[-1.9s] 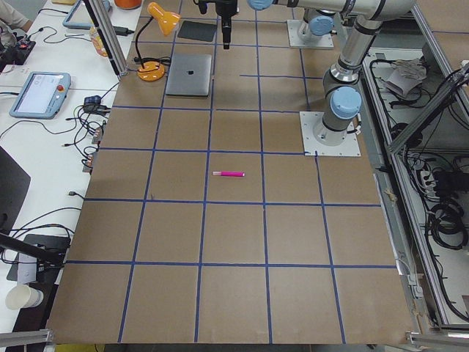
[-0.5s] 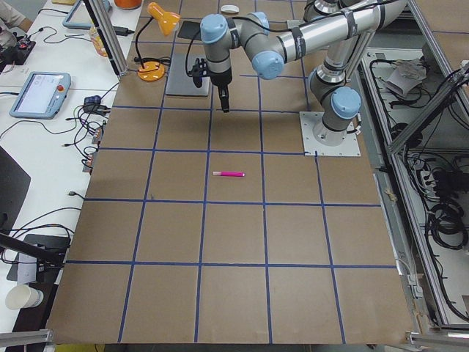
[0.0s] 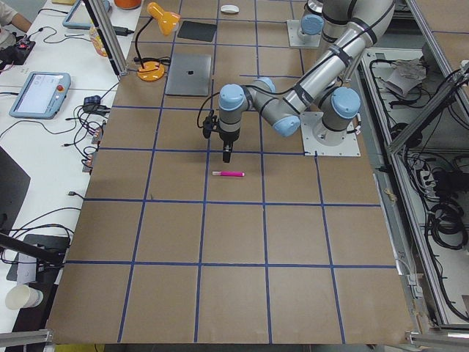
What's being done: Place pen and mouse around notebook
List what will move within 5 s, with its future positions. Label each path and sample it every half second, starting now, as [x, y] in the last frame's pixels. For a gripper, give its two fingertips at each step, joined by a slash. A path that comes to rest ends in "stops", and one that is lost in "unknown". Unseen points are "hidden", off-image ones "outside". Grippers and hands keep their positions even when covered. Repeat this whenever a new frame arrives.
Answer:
pink pen: [229, 174] [229, 172] [229, 171] [229, 162] [229, 134] [228, 106] [228, 90] [229, 82] [230, 75] stops
right gripper: [226, 162]/[227, 156] [228, 166]/[228, 161] [229, 171]/[229, 166] [230, 166]/[230, 161] [232, 137]/[230, 133] [231, 107]/[228, 104] [231, 90]/[227, 88] [232, 83]/[228, 81] [232, 75]/[228, 74] [232, 69]/[228, 68] [232, 64]/[228, 62]

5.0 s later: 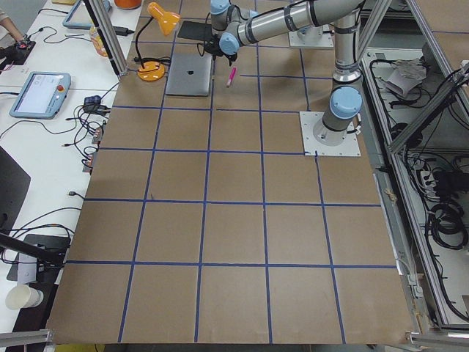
white computer mouse: hidden hidden hidden [199, 16] [198, 21] [197, 25] stops
right gripper: [232, 64]/[228, 62] [230, 57]/[227, 54] [227, 53]/[226, 49] [223, 53]/[223, 48] [222, 52]/[222, 48] [221, 52]/[221, 48] stops
left gripper: outside outside outside [197, 20]/[197, 14] [195, 24]/[196, 19] [193, 28]/[194, 23] [193, 28]/[193, 23] [196, 20]/[196, 15] [198, 13]/[198, 9] stops

